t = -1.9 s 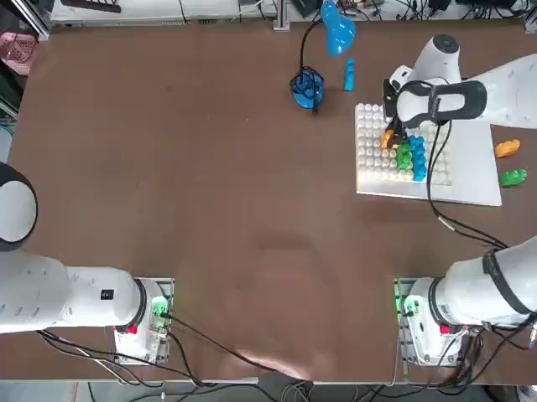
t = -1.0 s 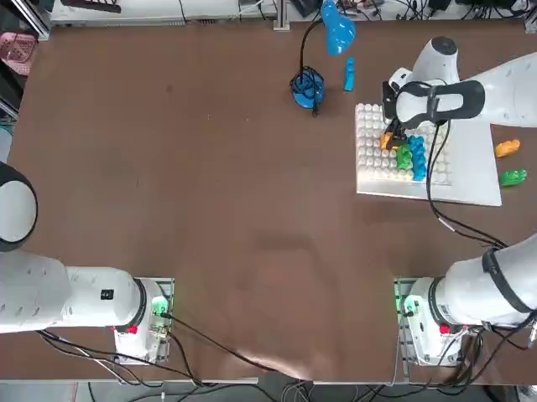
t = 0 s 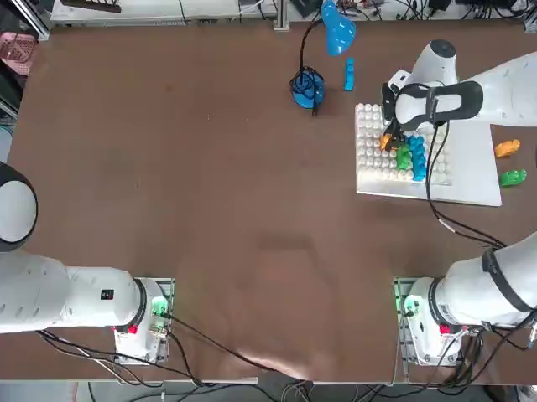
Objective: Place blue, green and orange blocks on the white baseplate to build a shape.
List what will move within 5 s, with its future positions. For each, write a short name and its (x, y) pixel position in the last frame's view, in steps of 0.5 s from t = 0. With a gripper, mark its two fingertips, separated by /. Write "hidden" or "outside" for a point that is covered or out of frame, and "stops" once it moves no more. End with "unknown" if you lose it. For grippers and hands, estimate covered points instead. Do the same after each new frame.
right gripper: (388, 150)/(388, 136) (387, 151)/(387, 133) (387, 152)/(386, 130) (388, 150)/(387, 126) (390, 136)/(391, 112) (392, 105)/(396, 83) (394, 78)/(405, 61) (393, 52)/(412, 44) (386, 44)/(406, 49) (370, 40)/(388, 53) (358, 51)/(377, 60)

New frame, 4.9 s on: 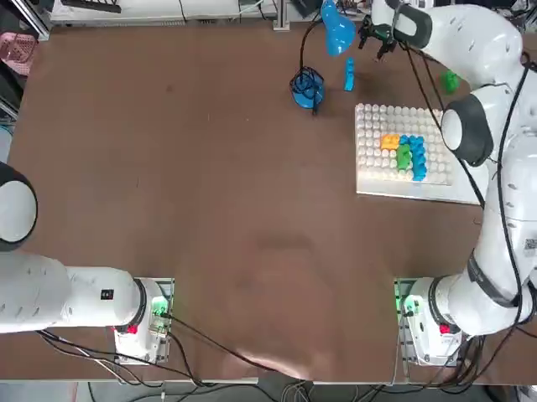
right gripper: (360, 49)/(378, 59) (354, 58)/(373, 63) (348, 67)/(368, 70) (346, 70)/(365, 72) (345, 72)/(363, 73) stops

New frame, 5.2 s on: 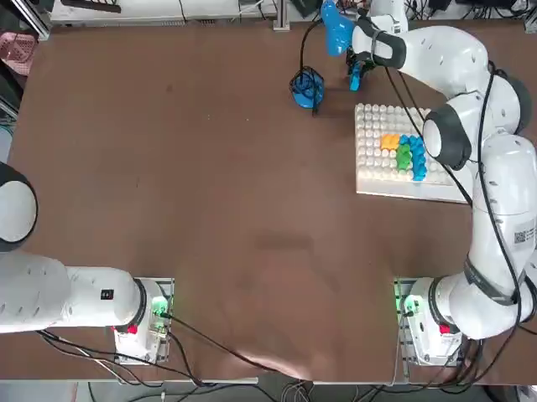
long blue block: (356, 74) (364, 69) (373, 64) (382, 59) (405, 81) (412, 105) (410, 115) (407, 117) (404, 120) stops
right gripper: (349, 75)/(362, 76) (358, 69)/(370, 70) (366, 63)/(378, 64) (375, 58)/(387, 58) (400, 79)/(412, 77) (407, 104)/(420, 102) (405, 114)/(418, 113) (402, 116)/(414, 116) (399, 120)/(411, 119) stops

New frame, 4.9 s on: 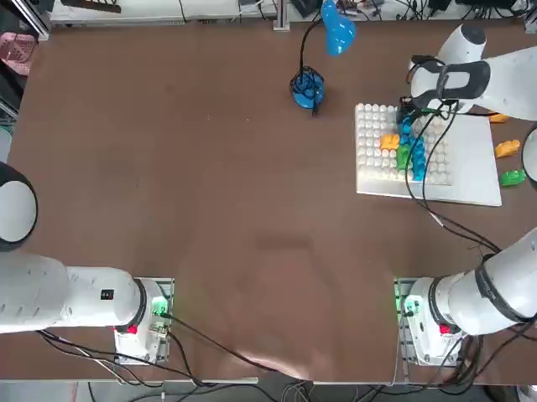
right gripper: (399, 122)/(411, 121) (398, 122)/(410, 121) (397, 122)/(410, 121) (397, 123)/(409, 122) (395, 126)/(408, 125) (395, 127)/(409, 126) (392, 122)/(411, 122) (394, 102)/(415, 104) (406, 76)/(428, 80) (447, 46)/(474, 49) (464, 29)/(493, 32)

